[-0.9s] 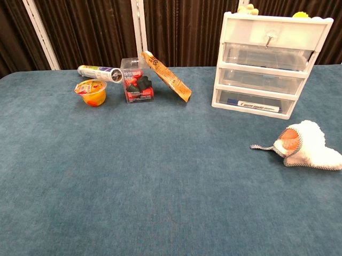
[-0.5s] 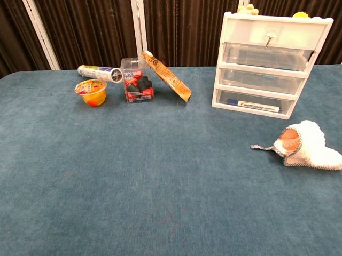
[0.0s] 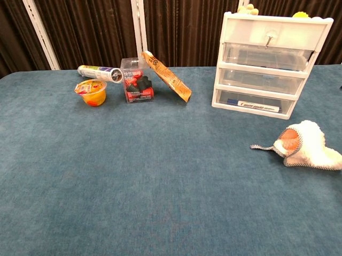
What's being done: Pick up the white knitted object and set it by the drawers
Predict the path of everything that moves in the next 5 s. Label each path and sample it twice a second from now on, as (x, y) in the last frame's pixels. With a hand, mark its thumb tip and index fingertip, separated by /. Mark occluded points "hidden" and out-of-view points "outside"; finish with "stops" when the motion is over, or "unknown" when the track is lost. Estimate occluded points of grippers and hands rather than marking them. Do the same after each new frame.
white knitted towel with loop: (306, 147) (305, 148) (304, 145) (298, 117) (303, 77) (309, 66) (307, 65) (308, 65) (310, 66) (314, 69) (312, 67)
five-fingered robot hand: outside outside (297, 159)/(295, 124) (289, 125)/(294, 94) (291, 86)/(303, 54) (300, 76)/(307, 45) (300, 76)/(303, 46) (301, 77)/(304, 46) (305, 76)/(307, 46) (309, 81)/(311, 51) (308, 78)/(310, 47)

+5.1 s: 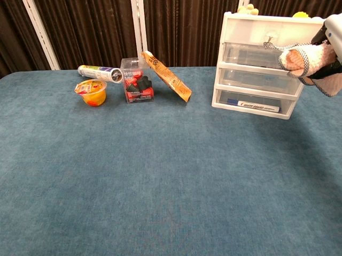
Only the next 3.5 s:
white knitted towel with loop: (312, 66) (317, 65) (313, 65) (314, 67) (312, 69) (310, 74) (302, 88) (275, 113)
five-fingered robot hand: (307, 77)/(309, 46) (313, 76)/(316, 45) (309, 76)/(312, 45) (309, 78)/(312, 47) (307, 80)/(309, 50) (305, 85)/(307, 55) (303, 97)/(304, 60) (300, 109)/(294, 45)

